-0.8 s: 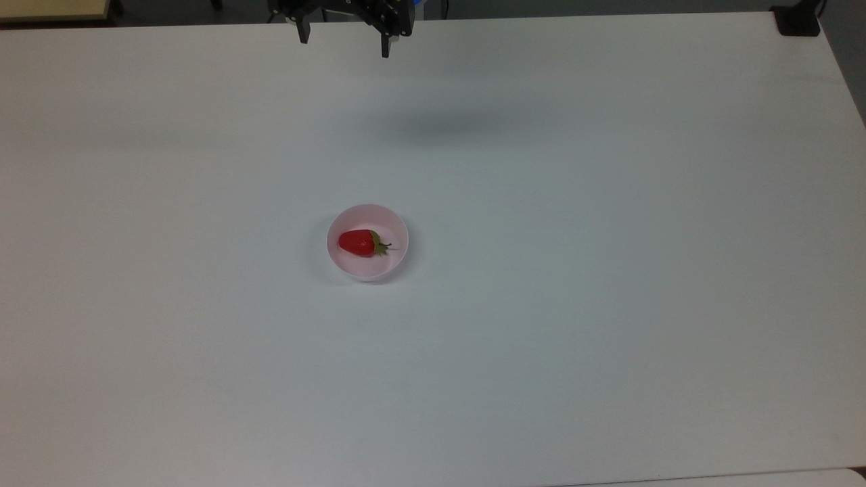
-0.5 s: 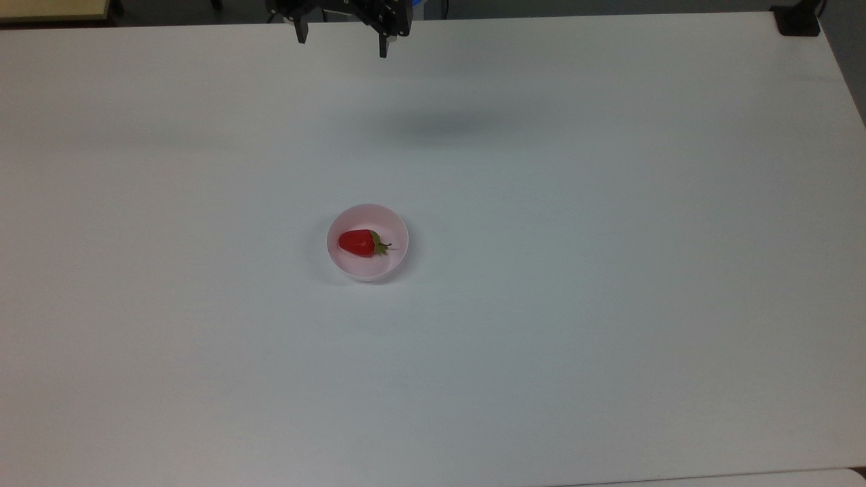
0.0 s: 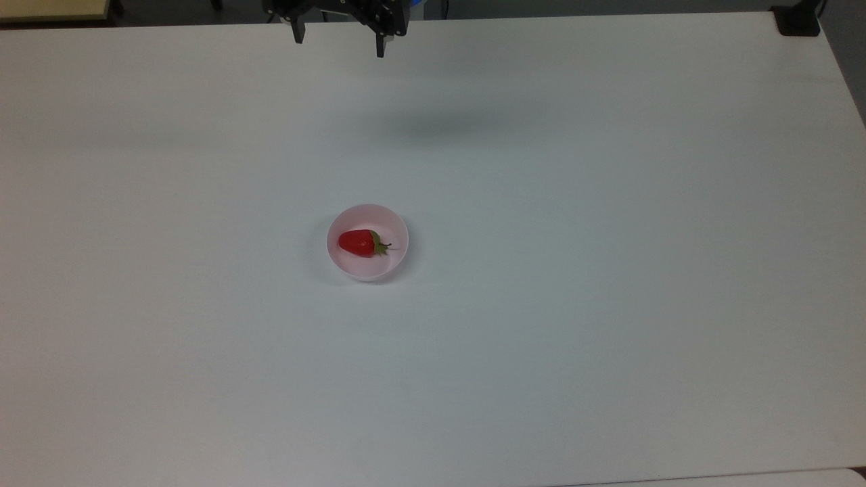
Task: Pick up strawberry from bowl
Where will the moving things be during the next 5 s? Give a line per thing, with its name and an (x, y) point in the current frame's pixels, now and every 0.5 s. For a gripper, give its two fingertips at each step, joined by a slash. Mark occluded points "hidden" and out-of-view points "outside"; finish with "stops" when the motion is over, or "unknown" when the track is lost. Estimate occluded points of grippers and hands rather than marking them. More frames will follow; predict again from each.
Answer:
gripper: (304, 39)/(377, 51) (301, 52)/(375, 65) (305, 95)/(377, 107) (310, 117)/(380, 129) (312, 143)/(381, 156) (330, 183)/(387, 196) (343, 199)/(385, 220) (353, 205)/(382, 230) (353, 223)/(375, 253) (356, 230)/(377, 260) (363, 235)/(385, 265)

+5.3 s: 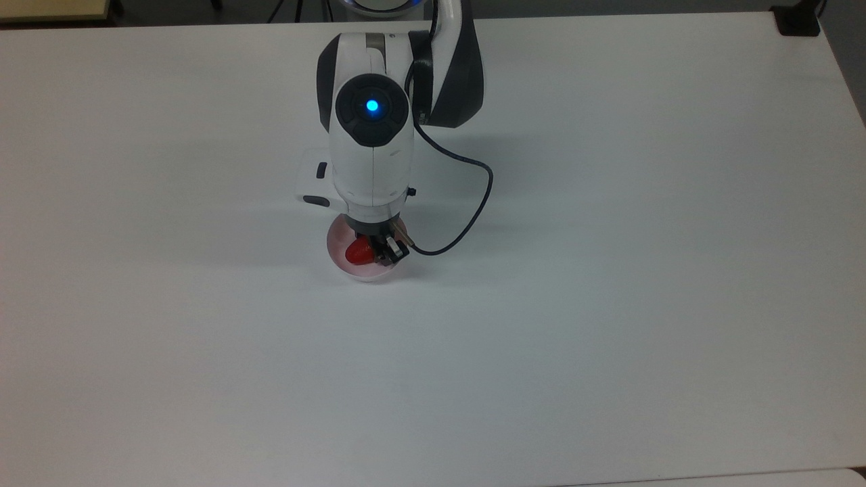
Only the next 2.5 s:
red strawberry: (367, 249) (353, 222) (266, 226) (231, 244) (241, 245) (244, 239)
gripper: (365, 241)/(381, 261) (354, 215)/(375, 232) (257, 218)/(284, 227) (218, 242)/(245, 247) (198, 233)/(253, 241) (231, 127)/(302, 138)

